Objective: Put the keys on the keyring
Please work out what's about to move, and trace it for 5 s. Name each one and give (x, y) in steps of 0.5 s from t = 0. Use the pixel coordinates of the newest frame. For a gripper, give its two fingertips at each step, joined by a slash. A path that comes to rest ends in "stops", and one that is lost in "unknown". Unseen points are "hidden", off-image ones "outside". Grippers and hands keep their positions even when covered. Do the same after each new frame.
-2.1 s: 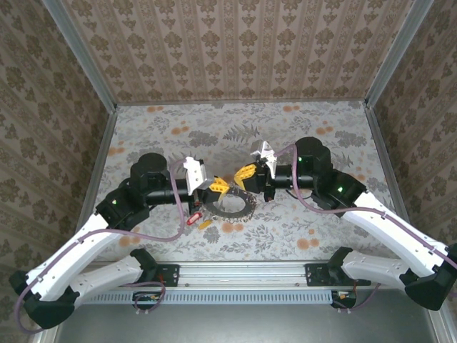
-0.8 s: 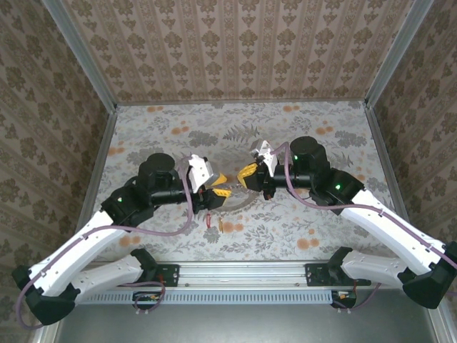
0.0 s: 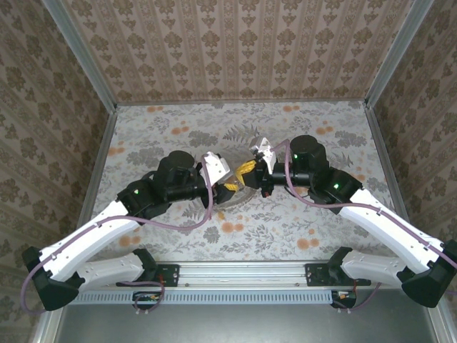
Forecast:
large metal keyring disc: (232, 194) (240, 192) (242, 191) (244, 190) (243, 189) (239, 192) (238, 193) (238, 194) (238, 192) (241, 192) (243, 186)
key with red tag: hidden (207, 203) hidden hidden (231, 210) (222, 213) (221, 213) (223, 212) (223, 209) (218, 209) (224, 198)
key with yellow tag: (221, 214) (227, 207) (236, 210) (245, 212) (240, 214) (232, 214) hidden hidden hidden (228, 215) hidden
robot's left gripper: (230, 175)/(236, 187) (233, 175)/(238, 183) (238, 180)/(238, 181) (236, 180)/(236, 181) (233, 181)/(234, 181) (230, 181)/(230, 182) (230, 182)/(230, 182) (231, 183)/(231, 183) (228, 175)/(233, 185) (230, 170)/(235, 182) (238, 166)/(243, 175)
robot's right gripper: (236, 173)/(237, 172) (237, 172)/(237, 171) (236, 172)/(237, 171) (237, 171)/(238, 170) (240, 169)/(240, 168) (238, 168)/(239, 168) (240, 168)/(241, 167) (239, 168)/(239, 167) (241, 168)/(241, 167) stops

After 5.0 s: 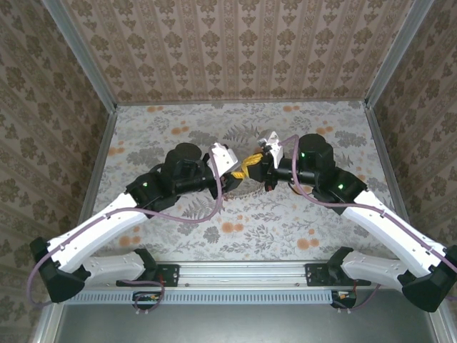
large metal keyring disc: (243, 186) (243, 182) (242, 185) (240, 186) (235, 186) (232, 187) (234, 191) (232, 194) (224, 192) (226, 187) (227, 181)
key with red tag: (224, 198) (235, 189) (228, 197) (218, 203) hidden hidden hidden hidden hidden hidden hidden
key with yellow tag: hidden (246, 180) (245, 197) (244, 207) hidden hidden hidden (220, 193) hidden hidden hidden
second key with yellow tag: hidden hidden hidden hidden hidden hidden hidden hidden (236, 185) (228, 193) (219, 200)
robot's left gripper: (238, 166)/(243, 175) (242, 170)/(242, 170) (237, 173)/(237, 173) (236, 176)/(236, 177) (233, 176)/(234, 176) (231, 176)/(231, 177) (231, 176)/(231, 177) (232, 175)/(232, 175) (228, 170)/(228, 171) (226, 167)/(226, 167) (209, 159)/(211, 161)
robot's right gripper: (242, 165)/(242, 164) (243, 164)/(244, 163) (246, 165)/(246, 164) (246, 167)/(246, 166) (242, 166)/(243, 165) (238, 170)/(239, 169) (237, 173)/(238, 172) (238, 175)/(239, 174) (243, 173)/(244, 172) (245, 173)/(246, 172) (242, 170)/(243, 169)

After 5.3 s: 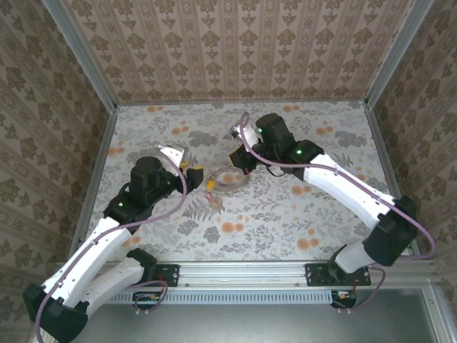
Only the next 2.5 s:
large metal keyring disc: (228, 178) (232, 178) (237, 179) stops
key with red tag: (210, 197) (232, 184) (255, 171) (264, 166) stops
key with yellow tag: (210, 184) (221, 172) (233, 160) (237, 155) stops
second key with yellow tag: (214, 204) (227, 195) (240, 186) (245, 183) stops
key with lilac tag: (218, 202) (223, 201) (229, 200) stops
robot's left gripper: (188, 161)/(202, 168) (186, 162)/(206, 169) (183, 163)/(208, 170) (134, 171)/(161, 165) (125, 167)/(150, 162) (133, 165)/(158, 163)
robot's right gripper: (230, 157)/(231, 156) (250, 166)/(252, 166) (261, 173)/(271, 170) (304, 160)/(330, 163) (313, 152)/(340, 154) (313, 160)/(338, 163)

